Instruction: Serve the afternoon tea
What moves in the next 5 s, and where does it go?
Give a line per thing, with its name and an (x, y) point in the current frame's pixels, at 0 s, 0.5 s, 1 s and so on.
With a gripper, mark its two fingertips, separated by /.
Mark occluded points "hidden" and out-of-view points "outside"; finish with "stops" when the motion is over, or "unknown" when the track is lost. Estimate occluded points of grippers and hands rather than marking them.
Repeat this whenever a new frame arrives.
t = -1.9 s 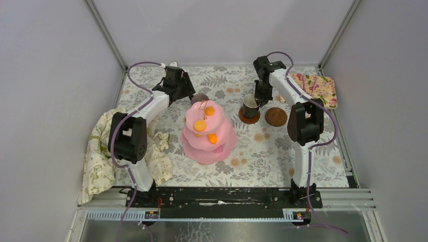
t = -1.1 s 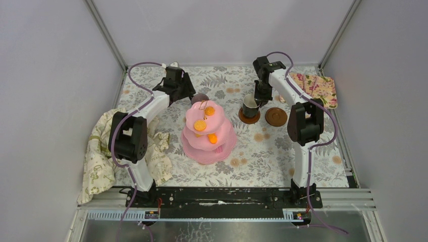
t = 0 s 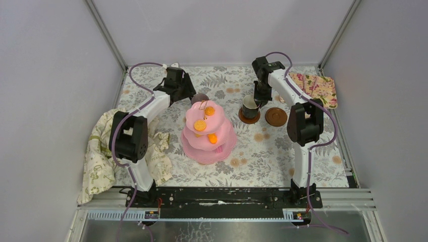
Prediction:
mauve cup: (200, 102) (200, 102) (200, 102) (200, 102) (200, 101) (196, 97) (187, 91) (186, 71) (225, 61) (263, 86) (277, 112)
robot's left gripper: (183, 95)/(192, 90) (183, 95)/(192, 91) (183, 95)/(193, 92) (186, 99)/(194, 97) (189, 103)/(191, 102) (189, 101)/(190, 100) (175, 92)/(176, 92) (163, 71)/(164, 70) (205, 55)/(207, 55) (249, 84)/(251, 84) (263, 101)/(264, 101)
robot's right gripper: (259, 107)/(259, 107) (259, 108)/(260, 109) (254, 107)/(264, 108) (254, 99)/(264, 100) (256, 89)/(266, 90) (257, 95)/(267, 96) (259, 93)/(269, 95) (259, 93)/(269, 94) (276, 88)/(287, 91) (300, 102)/(312, 106) (300, 112)/(311, 116)

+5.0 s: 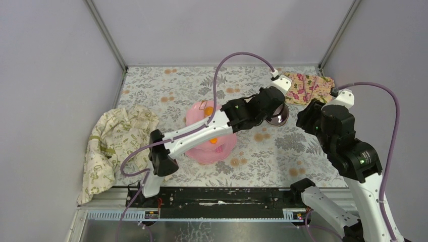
mauve cup: (278, 114) (280, 115) (280, 116) hidden (278, 118) (276, 114) (278, 104) (279, 104) (278, 105) (278, 107) (278, 109)
robot's left gripper: (263, 101)/(265, 102) (267, 104)/(268, 104) (268, 104)/(269, 105) (266, 109)/(267, 110) (259, 100)/(269, 104) (252, 88)/(266, 92) (208, 64)/(228, 64) (169, 65)/(185, 59) (172, 79)/(185, 73) (169, 83)/(183, 77) (169, 84)/(182, 78)
robot's right gripper: (299, 113)/(310, 116) (291, 117)/(302, 120) (286, 118)/(295, 120) (286, 122)/(286, 122) (286, 121)/(286, 121) (286, 117)/(286, 117) (289, 106)/(289, 106) (289, 106)/(289, 106) (288, 109)/(288, 109) stops

